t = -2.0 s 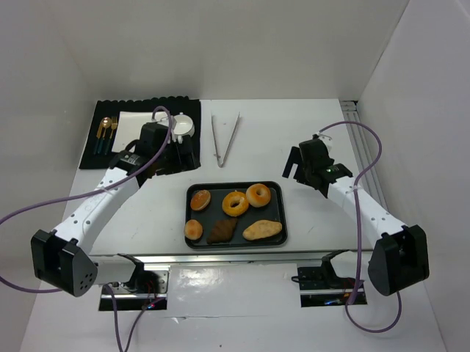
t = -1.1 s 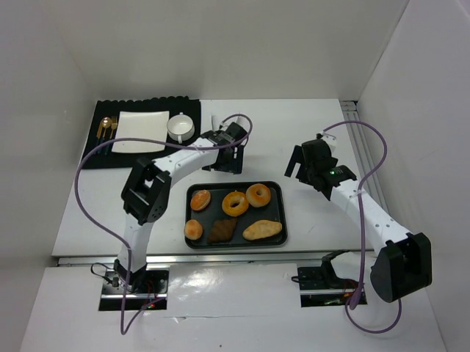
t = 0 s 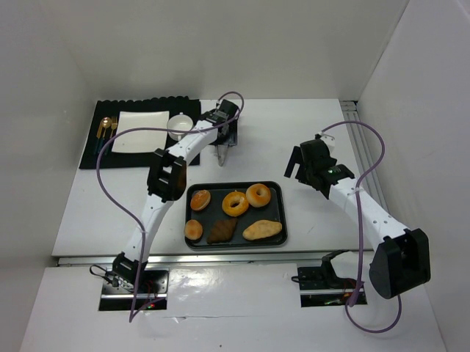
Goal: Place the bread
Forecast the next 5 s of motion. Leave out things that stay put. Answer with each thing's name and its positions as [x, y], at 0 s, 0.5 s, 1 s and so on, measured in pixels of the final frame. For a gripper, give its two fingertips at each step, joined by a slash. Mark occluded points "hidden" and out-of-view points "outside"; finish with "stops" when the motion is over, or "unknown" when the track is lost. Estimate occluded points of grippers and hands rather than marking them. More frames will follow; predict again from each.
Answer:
metal tongs: [224, 138] [219, 136] [215, 163] [210, 194] [208, 202] [199, 189] [167, 153] [136, 118] [145, 121] [162, 122] [205, 185]
orange glazed bagel: [235, 203] [235, 203] [235, 203] [235, 203] [235, 203] [222, 188] [181, 150] [140, 113] [149, 118] hidden [149, 120]
robot's left gripper: [216, 145]/[231, 145] [221, 144]/[224, 145] [208, 167]/[216, 169] [199, 198]/[211, 202] [199, 206]/[211, 210] [198, 195]/[204, 197] [156, 164]/[163, 162] [133, 129]/[139, 126] [140, 134]/[151, 127] [139, 123]/[153, 117] [192, 186]/[206, 191]
robot's right gripper: [290, 172]/[314, 180] [291, 170]/[315, 178] [292, 165]/[316, 174] [292, 164]/[316, 173] [292, 164]/[316, 173] [292, 165]/[316, 173] [290, 165]/[315, 173] [287, 166]/[311, 174] [288, 166]/[312, 173] stops

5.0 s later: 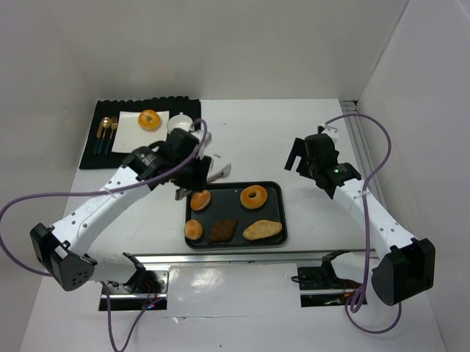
metal tongs: [204, 181] [208, 223] [203, 235] [205, 232] [196, 199] [144, 152] [125, 127] [131, 125] [163, 123] [208, 129] [223, 136]
brown chocolate croissant: [222, 230] [222, 230] [222, 230] [222, 225] [216, 198] hidden [132, 130] [134, 133] hidden [134, 133] [134, 133]
robot's left gripper: [191, 182]/[205, 186] [194, 220]/[209, 229] [187, 233]/[204, 243] [194, 234]/[207, 242] [185, 195]/[198, 197] [118, 144]/[129, 136] [124, 139]/[133, 132] [124, 137]/[138, 127] [154, 128]/[168, 124] [200, 134]/[213, 134] [213, 140]/[231, 140]

